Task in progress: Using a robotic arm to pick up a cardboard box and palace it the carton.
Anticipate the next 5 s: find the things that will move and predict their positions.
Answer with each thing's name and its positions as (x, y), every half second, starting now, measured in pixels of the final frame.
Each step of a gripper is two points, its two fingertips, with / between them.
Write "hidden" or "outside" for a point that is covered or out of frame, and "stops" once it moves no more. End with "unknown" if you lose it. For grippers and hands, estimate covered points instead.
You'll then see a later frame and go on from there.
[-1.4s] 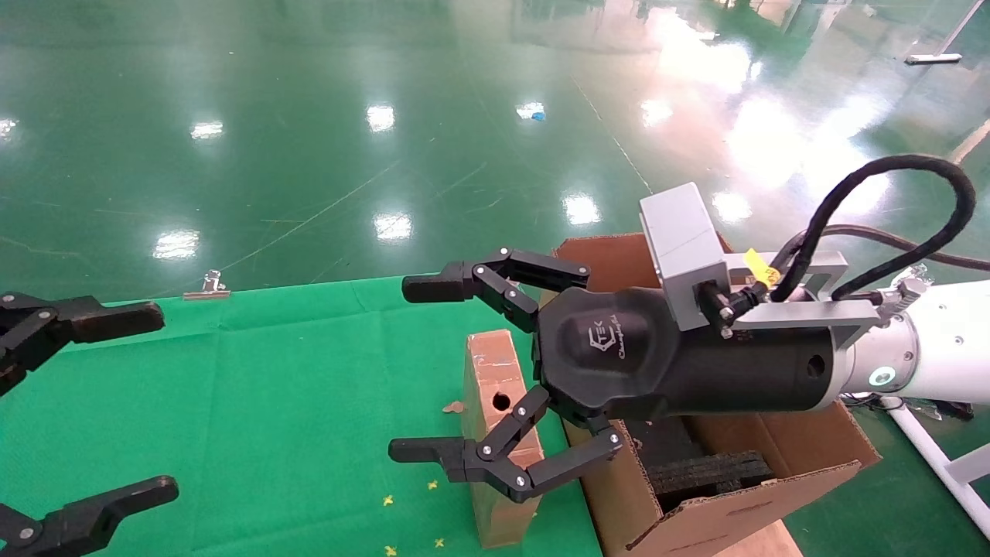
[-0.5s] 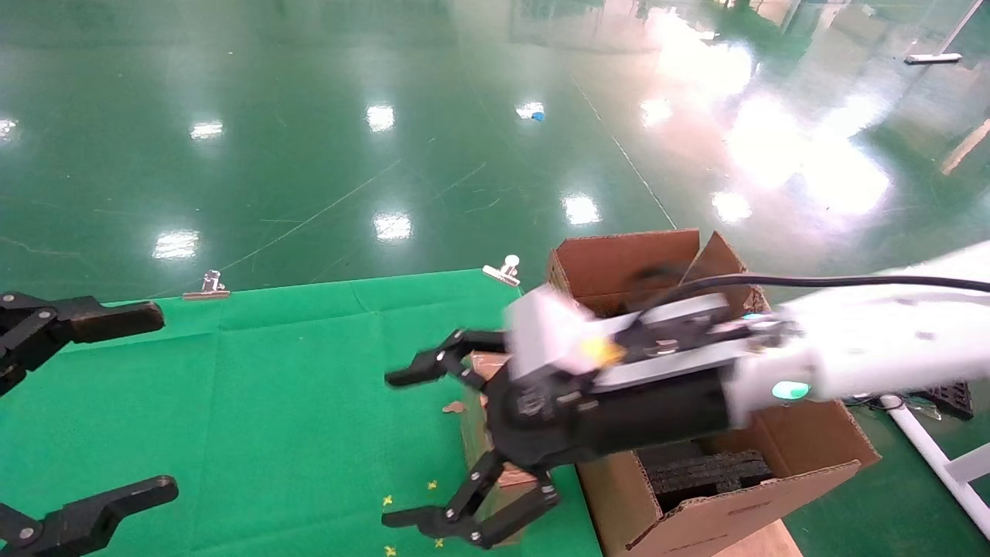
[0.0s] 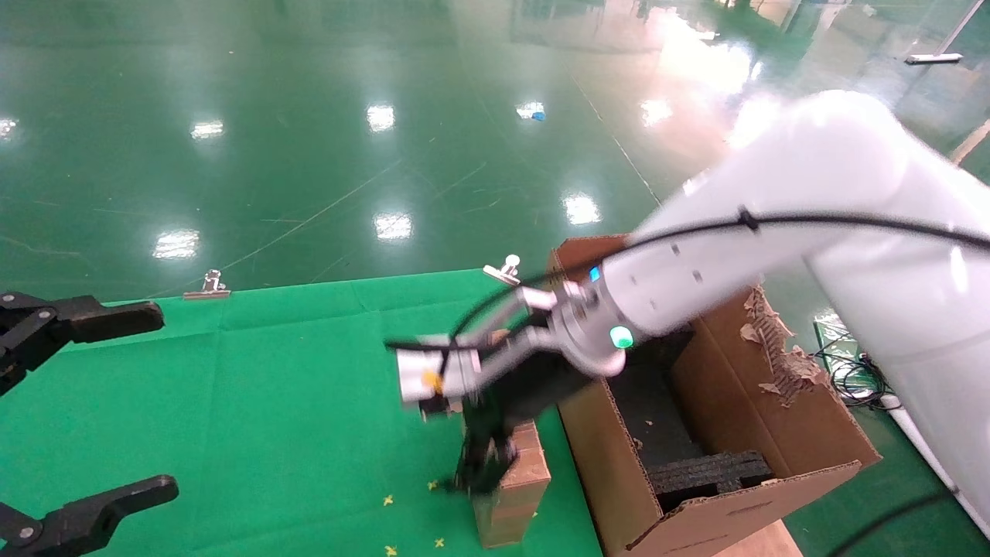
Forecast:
small brown cardboard box: (504, 438) (504, 438) (504, 438) (504, 438) (505, 438) (506, 438) (512, 438) (513, 416) (533, 314) (729, 207) (761, 240)
robot's left gripper: outside/(35, 391) outside/(35, 391) outside/(35, 391) outside/(35, 391) outside/(35, 391) outside/(35, 391) outside/(39, 394) (65, 532)/(59, 407) (84, 486)/(80, 435) (86, 465)/(85, 453) (86, 463)/(86, 455)
robot's right gripper: (431, 501)/(419, 420) (479, 428)/(467, 354) (517, 447)/(504, 374) (504, 425)/(525, 363) (478, 425)/(525, 391) (478, 431)/(526, 399) (488, 441)/(531, 411) (500, 433)/(527, 414) (516, 279)/(528, 273) (707, 182)/(718, 178) (746, 302)/(757, 299)

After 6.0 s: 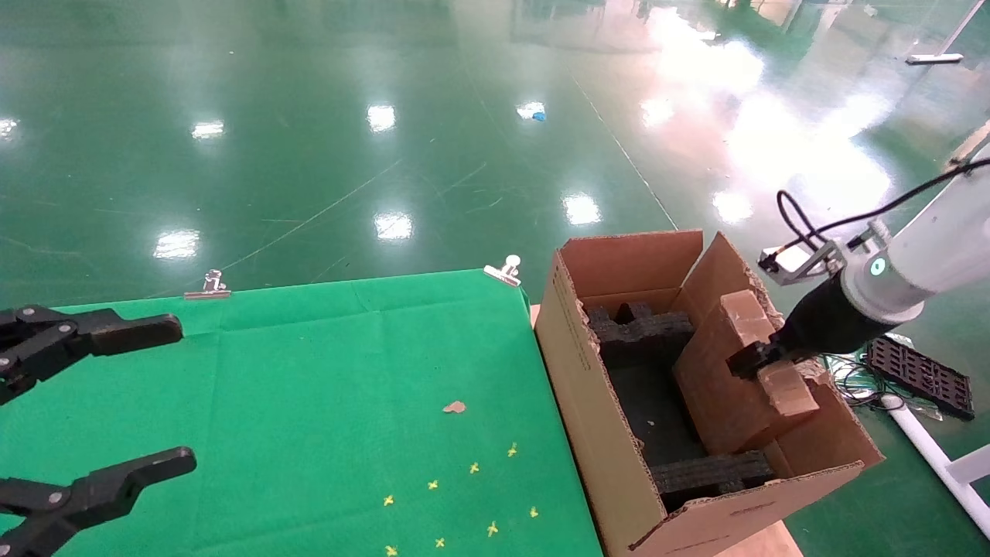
small brown cardboard box: (742, 378) (731, 380) (720, 383) (698, 401) stops
robot's left gripper: (75, 512)/(70, 418) (51, 554)/(45, 397) outside/(35, 391) stops
robot's right gripper: (744, 371)/(754, 369) (719, 384)/(729, 381) (717, 387)/(727, 384) (719, 383)/(738, 377) (696, 321)/(732, 310) (686, 199)/(732, 183) (589, 223)/(627, 203) (486, 279)/(516, 247) (427, 327)/(450, 271) (409, 404)/(420, 303) (415, 467)/(417, 333)

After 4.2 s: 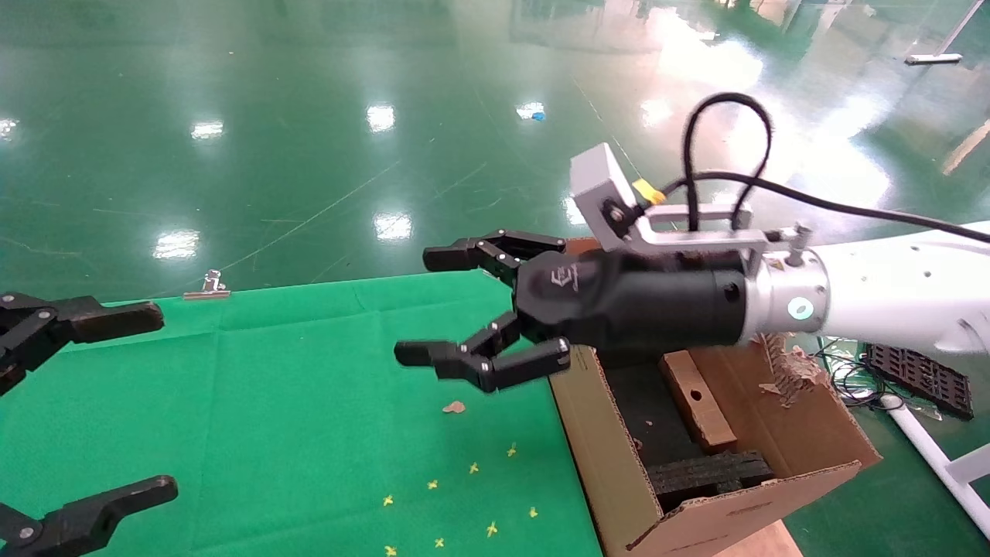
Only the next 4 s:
robot's right gripper: (415, 352)/(434, 281) (412, 444)/(417, 322) (414, 462)/(417, 331) (413, 454)/(417, 327) stops

